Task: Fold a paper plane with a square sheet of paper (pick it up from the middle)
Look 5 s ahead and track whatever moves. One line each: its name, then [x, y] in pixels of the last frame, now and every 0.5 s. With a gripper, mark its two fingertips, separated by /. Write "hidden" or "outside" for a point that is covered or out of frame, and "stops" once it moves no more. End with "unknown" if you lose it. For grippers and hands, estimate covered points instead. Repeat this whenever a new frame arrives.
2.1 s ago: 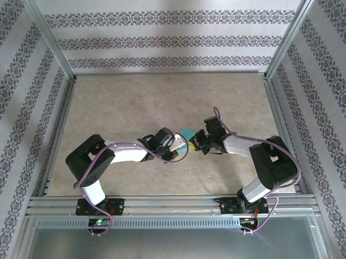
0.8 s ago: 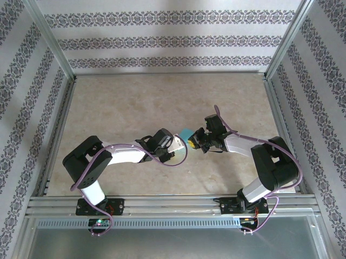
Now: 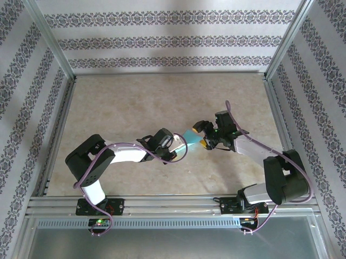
robot's right gripper: [194, 129]/[200, 141] [198, 129]/[205, 141] [205, 132]/[212, 140] [202, 135]/[206, 139] [186, 142]/[187, 143] [183, 142]/[184, 143] [180, 141]/[181, 142] [183, 140]/[185, 140] [181, 142]/[182, 143] stops

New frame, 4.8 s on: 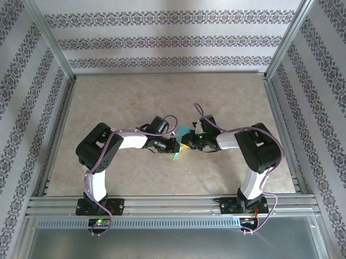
robot's left gripper: [178, 151]/[179, 151] [173, 153]/[175, 152] [174, 153]/[177, 152] [175, 154]/[175, 154] [172, 150]/[175, 149] [177, 151]/[178, 151] [178, 153]/[179, 153] [178, 155]/[179, 154] [178, 156]/[178, 156] [173, 163]/[174, 163] [178, 151]/[178, 151]

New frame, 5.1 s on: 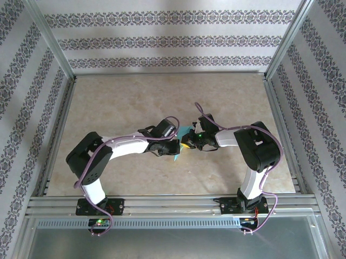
robot's left gripper: [178, 151]/[179, 151] [179, 154]/[179, 154] [179, 154]/[179, 154] [178, 154]/[178, 154] [176, 153]/[176, 153] [176, 154]/[176, 154] [176, 154]/[176, 154] [175, 153]/[175, 153] [175, 153]/[175, 153] [174, 154]/[175, 154] [149, 133]/[161, 130]
robot's right gripper: [181, 144]/[181, 144] [181, 143]/[181, 144] [181, 143]/[181, 143] [179, 147]/[180, 147] [179, 147]/[179, 147] [182, 140]/[183, 140] [184, 136]/[185, 136] [187, 130]/[187, 130] [192, 124]/[193, 124] [200, 115]/[201, 116] [192, 127]/[201, 129]

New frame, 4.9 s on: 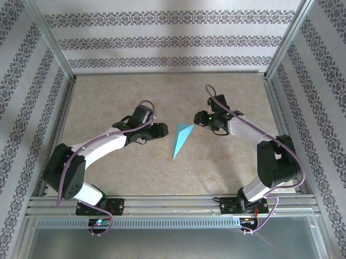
turquoise folded paper: [182, 137] [182, 137] [181, 137] [182, 137] [170, 131] [169, 135] [170, 141] [170, 142] [170, 142] [169, 138] [168, 138]
robot's left gripper: [158, 134]/[167, 132] [130, 135]/[148, 130] [129, 137]/[146, 133] [129, 138]/[146, 133] [127, 136]/[141, 127] [138, 141]/[146, 133] [153, 146]/[160, 140] [164, 140]/[167, 137] [164, 141]/[165, 141] [161, 137]/[161, 137] [157, 141]/[157, 141]
robot's right gripper: [196, 120]/[204, 123] [179, 136]/[190, 138] [182, 135]/[189, 136] [185, 135]/[187, 136] [176, 126]/[177, 126] [172, 136]/[172, 136] [176, 139]/[177, 139] [176, 139]/[177, 139] [176, 139]/[177, 139] [178, 135]/[178, 135] [179, 136]/[179, 136]

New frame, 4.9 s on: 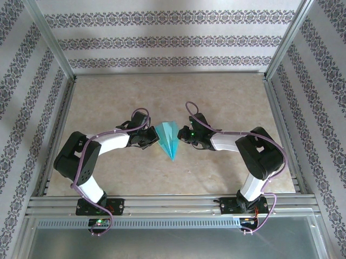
robot's left gripper: [158, 140]/[158, 140] [156, 142]/[157, 142] [155, 142]/[160, 139] [162, 147]/[167, 144] [168, 147]/[172, 144] [170, 146]/[176, 144] [167, 150]/[175, 148] [167, 150]/[175, 148] [168, 148]/[172, 147] [168, 147]/[169, 147] [158, 139]/[159, 139]
robot's right gripper: [179, 135]/[179, 136] [179, 138]/[179, 138] [179, 139]/[179, 139] [179, 139]/[179, 139] [179, 139]/[179, 139] [178, 139]/[178, 139] [176, 136]/[177, 137] [177, 136]/[177, 137] [176, 136]/[178, 137] [178, 132]/[184, 136] [189, 128]/[199, 133]

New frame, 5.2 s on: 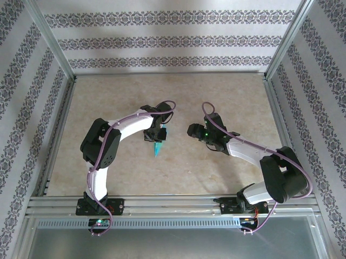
turquoise folded paper: [159, 138] [159, 138] [159, 138] [158, 138] [163, 113] [164, 109] stops
robot's left gripper: [156, 141]/[158, 142] [155, 143]/[158, 143] [155, 144]/[158, 144] [155, 143]/[156, 143] [161, 118]/[161, 118] [162, 114]/[163, 114] [161, 114]/[164, 113] [160, 114]/[165, 114] [159, 113]/[166, 114] [159, 112]/[166, 113] [157, 101]/[166, 101]
robot's right gripper: [190, 130]/[200, 135] [191, 130]/[201, 135] [191, 130]/[201, 134] [192, 128]/[204, 134] [195, 128]/[210, 133] stops

